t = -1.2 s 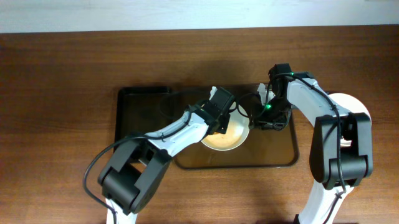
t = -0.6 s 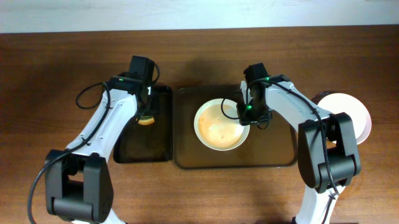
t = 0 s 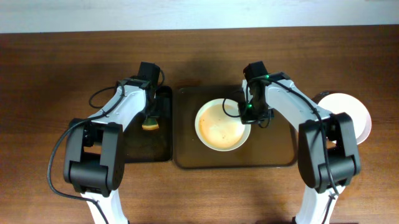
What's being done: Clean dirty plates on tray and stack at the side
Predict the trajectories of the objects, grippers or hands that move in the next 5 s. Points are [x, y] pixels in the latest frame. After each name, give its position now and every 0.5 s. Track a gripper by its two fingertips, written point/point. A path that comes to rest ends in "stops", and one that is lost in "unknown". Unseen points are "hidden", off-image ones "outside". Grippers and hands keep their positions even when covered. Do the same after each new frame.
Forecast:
white plate: [223, 124] [227, 107] [228, 90] [245, 98] [293, 107] [342, 116] stops
robot's left gripper: [137, 114]/[164, 113] [137, 114]/[164, 113] [137, 114]/[164, 113] [137, 114]/[164, 113] [137, 114]/[164, 113] [137, 114]/[164, 113] [121, 88]/[152, 85] stops
robot's right gripper: [248, 121]/[248, 121] [241, 94]/[241, 94] [249, 91]/[249, 91] [299, 93]/[299, 93] [374, 130]/[374, 131] [325, 97]/[344, 111] [258, 104]/[284, 106] [263, 94]/[292, 95] [341, 154]/[397, 151] [285, 133]/[321, 128] [279, 139]/[312, 136]

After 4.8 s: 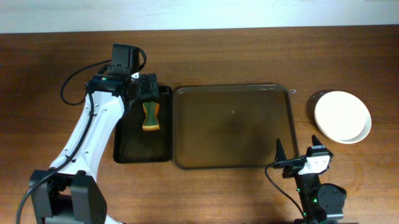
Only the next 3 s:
robot's left gripper: [121, 89]/[152, 85] [121, 89]/[152, 85] [114, 83]/[147, 79] [96, 136]/[130, 130] [88, 136]/[122, 133] [101, 145]/[132, 141] [101, 145]/[132, 141]

